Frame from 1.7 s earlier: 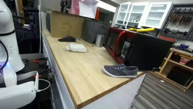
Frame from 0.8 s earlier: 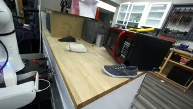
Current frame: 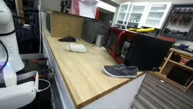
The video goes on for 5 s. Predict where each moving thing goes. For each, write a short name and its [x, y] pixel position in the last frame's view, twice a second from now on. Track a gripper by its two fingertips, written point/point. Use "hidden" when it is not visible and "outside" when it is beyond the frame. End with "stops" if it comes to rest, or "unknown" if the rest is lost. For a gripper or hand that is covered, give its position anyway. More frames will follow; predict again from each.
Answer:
gripper: [67, 13]/[62, 12] [67, 13]/[62, 12] [67, 13]/[62, 12] [67, 13]/[62, 12] [67, 18]/[63, 16] [72, 26]/[68, 24] [75, 36]/[72, 33] [74, 42]/[71, 39] [73, 45]/[70, 42] [72, 46]/[69, 44] [72, 47]/[69, 45]

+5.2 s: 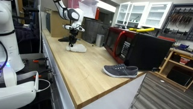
white cloth towel: [76, 48] [76, 48] [77, 47] [78, 46] [80, 47] [81, 44] [82, 41] [81, 38] [78, 37] [74, 35] [72, 34]
gripper: [72, 47]/[70, 45] [71, 46]/[71, 46] [75, 43]/[74, 43] [81, 39]/[81, 39] [85, 39]/[85, 39] [85, 35]/[85, 35] [85, 24]/[85, 24] [85, 15]/[85, 14] [85, 14]/[85, 14] [75, 10]/[75, 10] [66, 9]/[66, 9]

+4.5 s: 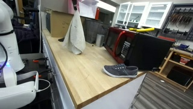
white cloth towel: [74, 35] [72, 34] [69, 33] [73, 35] [83, 40] [91, 49] [91, 54] stops
gripper: [76, 10]/[76, 10] [66, 9]/[66, 9] [66, 9]/[66, 8] [78, 12]/[78, 12] [91, 20]/[91, 20] [99, 20]/[99, 19] [92, 21]/[92, 18] [86, 32]/[86, 29] [87, 44]/[87, 41] [87, 47]/[86, 44] [87, 46]/[85, 44]

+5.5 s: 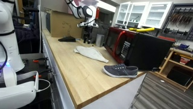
white cloth towel: [91, 54] [91, 54] [91, 54] [91, 54] [91, 54] [89, 51] [87, 49] [86, 48] [85, 47] stops
gripper: [88, 44]/[85, 43] [89, 45]/[85, 44] [92, 47]/[88, 45] [93, 49]/[90, 47] [93, 50]/[92, 49] [91, 48]/[91, 48] [86, 46]/[86, 46] [80, 44]/[80, 43] [81, 44]/[78, 42] [84, 43]/[79, 41] [84, 45]/[80, 44]

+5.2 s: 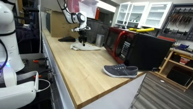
white cloth towel: [84, 47] [84, 47] [86, 47] [88, 50] [89, 52] [89, 52] [89, 53] [89, 53] [88, 52] [86, 51] [84, 50]
gripper: [84, 46]/[81, 45] [85, 46]/[84, 46] [91, 46]/[91, 46] [97, 48]/[96, 48] [98, 46]/[95, 46] [89, 46]/[84, 44] [80, 47]/[75, 44] [78, 49]/[74, 46] [79, 52]/[76, 50] [77, 51]/[76, 51] [72, 49]/[71, 49]

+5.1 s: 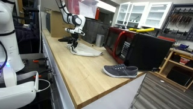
white cloth towel: [83, 50] [83, 51] [83, 52] [83, 53] [84, 55] stops
gripper: [71, 49]/[70, 49] [68, 49]/[67, 49] [70, 53]/[69, 53] [76, 57]/[75, 57] [86, 58]/[84, 58] [86, 59]/[84, 59] [77, 60]/[75, 60] [75, 58]/[72, 57] [86, 49]/[78, 48] [92, 49]/[84, 48] [95, 54]/[88, 53]

